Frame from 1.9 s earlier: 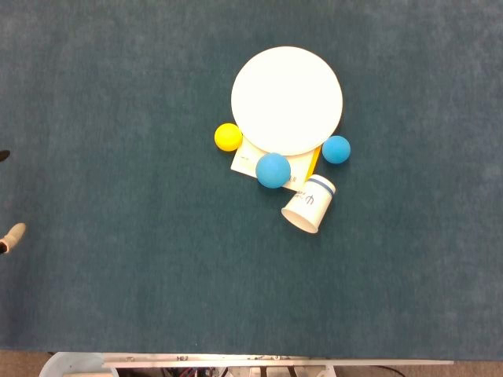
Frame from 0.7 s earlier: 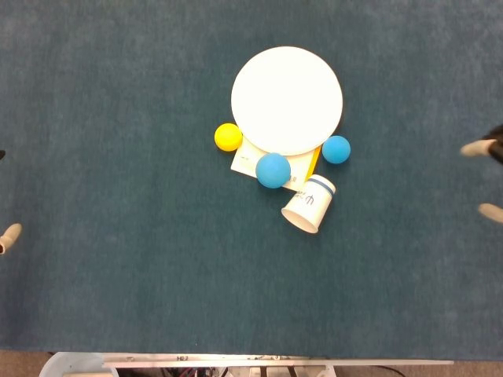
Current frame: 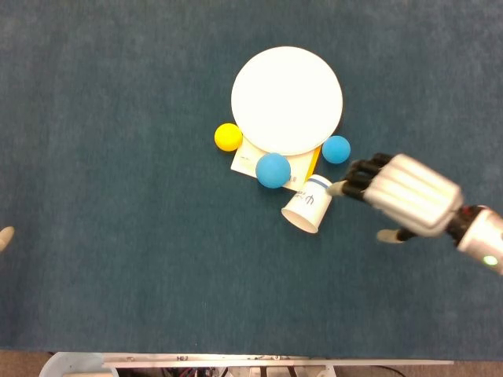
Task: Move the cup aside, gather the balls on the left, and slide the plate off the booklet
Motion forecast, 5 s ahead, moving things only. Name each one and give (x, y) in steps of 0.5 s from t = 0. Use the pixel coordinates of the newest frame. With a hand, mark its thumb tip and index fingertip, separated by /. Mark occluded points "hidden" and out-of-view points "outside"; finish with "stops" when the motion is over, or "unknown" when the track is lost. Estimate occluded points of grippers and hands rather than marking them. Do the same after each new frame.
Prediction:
white paper cup: (310, 203) (310, 203) (310, 203) (310, 205) (317, 211) (334, 200) (380, 152) (387, 128) (383, 117) (371, 123) (371, 123)
left robot hand: (11, 229)/(0, 156) outside outside outside outside outside (2, 228)/(0, 153) (2, 228)/(0, 153) (2, 228)/(0, 153) (13, 223)/(8, 149) (32, 215)/(26, 142)
right robot hand: (379, 235)/(329, 191) (343, 239)/(278, 195) (329, 241)/(262, 199) (328, 242)/(263, 201) (326, 243)/(278, 209) (336, 230)/(299, 199) (371, 183)/(344, 141) (377, 157)/(352, 114) (379, 143)/(351, 89) (379, 146)/(343, 75) (374, 161)/(332, 89)

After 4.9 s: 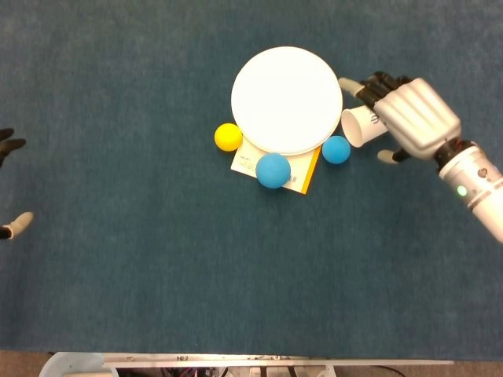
large blue ball: (273, 170) (273, 170) (273, 170) (273, 170) (268, 174) (256, 177) (230, 180) (221, 178) (220, 175) stops
left robot hand: (31, 214)/(24, 142) (38, 216)/(34, 143) (27, 221)/(20, 147) (19, 224)/(10, 149) (16, 224)/(6, 150) (15, 225)/(5, 151) (14, 230)/(3, 155) (12, 232)/(1, 156) (10, 232)/(0, 156) (12, 231)/(2, 157) (15, 231)/(4, 158)
right robot hand: (380, 156)/(340, 81) (350, 184)/(300, 120) (310, 195)/(254, 140) (290, 196)/(242, 151) (279, 197)/(241, 160) (263, 198)/(232, 167) (239, 201)/(203, 169) (231, 200)/(183, 160) (251, 191)/(194, 143) (307, 183)/(256, 131) (348, 176)/(302, 121)

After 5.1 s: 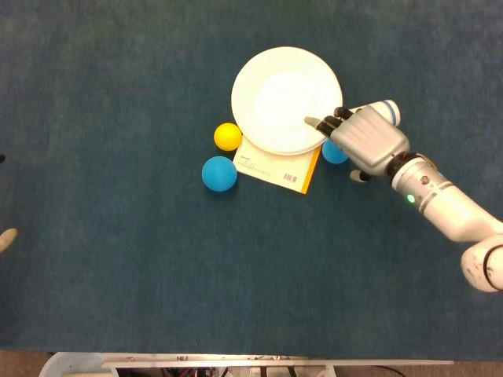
small blue ball: (336, 149) (336, 149) (336, 149) (336, 149) (337, 151) (318, 152) (271, 154) (239, 143) (227, 144) (246, 163) (266, 179)
left robot hand: (16, 231)/(4, 158) (18, 229)/(7, 156) (14, 229)/(2, 156) (12, 229)/(0, 156) (13, 229)/(0, 156) (11, 229)/(0, 156) (6, 230)/(0, 157) (2, 234)/(0, 159) outside outside (1, 237)/(0, 161)
right robot hand: (352, 174)/(307, 119) (343, 177)/(301, 130) (343, 174)/(308, 136) (343, 170)/(314, 137) (342, 169)/(316, 138) (322, 169)/(298, 138) (276, 171)/(251, 140) (246, 161)/(217, 127) (234, 160)/(202, 127) (253, 179)/(221, 150) (275, 195)/(242, 169)

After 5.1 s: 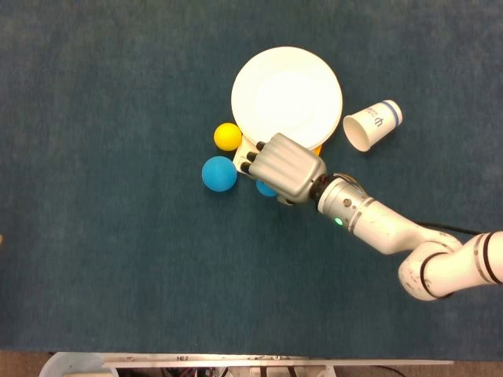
small blue ball: (270, 182) (262, 203) (246, 244) (244, 257) (244, 253) (246, 249) stops
left robot hand: (1, 237)/(0, 161) (6, 234)/(0, 159) (15, 232)/(8, 158) (38, 238)/(41, 165) (81, 245)/(104, 180) (130, 266)/(166, 211) (176, 284)/(217, 244) (200, 289)/(244, 257) (217, 277)/(261, 242) (232, 282)/(272, 249) (238, 279)/(269, 252)
right robot hand: (279, 198)/(246, 172) (281, 197)/(244, 167) (304, 163)/(269, 126) (365, 125)/(336, 78) (439, 114)/(415, 60) (489, 126)/(476, 69) (501, 132)/(499, 73) outside outside outside outside

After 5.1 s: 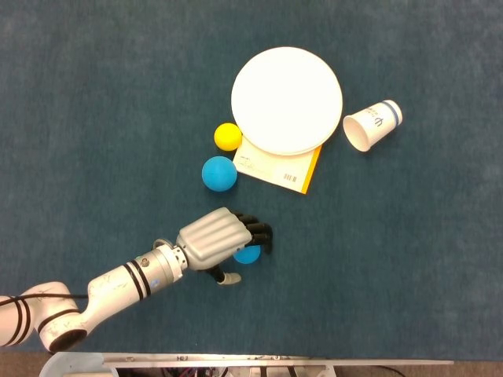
small blue ball: (246, 249) (246, 249) (240, 250) (206, 222) (171, 176) (150, 153) (126, 145) stops
left robot hand: (239, 278)/(268, 252) (244, 269)/(262, 252) (245, 268)/(256, 253) (212, 240)/(222, 225) (182, 193)/(187, 175) (164, 167)/(167, 148) (140, 156)/(148, 132) (160, 168)/(174, 134) (196, 199)/(218, 162) (213, 207)/(238, 171) (218, 196)/(239, 165)

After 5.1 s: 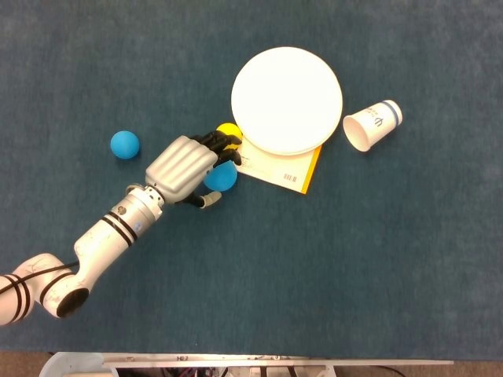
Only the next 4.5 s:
large blue ball: (219, 174) (221, 176) (219, 180) (217, 181) (216, 181) (213, 181) (195, 179) (172, 176) (165, 175) (164, 175)
left robot hand: (219, 194)/(239, 164) (222, 198)/(238, 174) (222, 199)/(234, 179) (221, 200)/(230, 183) (223, 201)/(233, 183) (223, 198)/(229, 183) (201, 191)/(204, 179) (163, 182)/(166, 169) (161, 172)/(172, 150) (193, 163)/(209, 128)

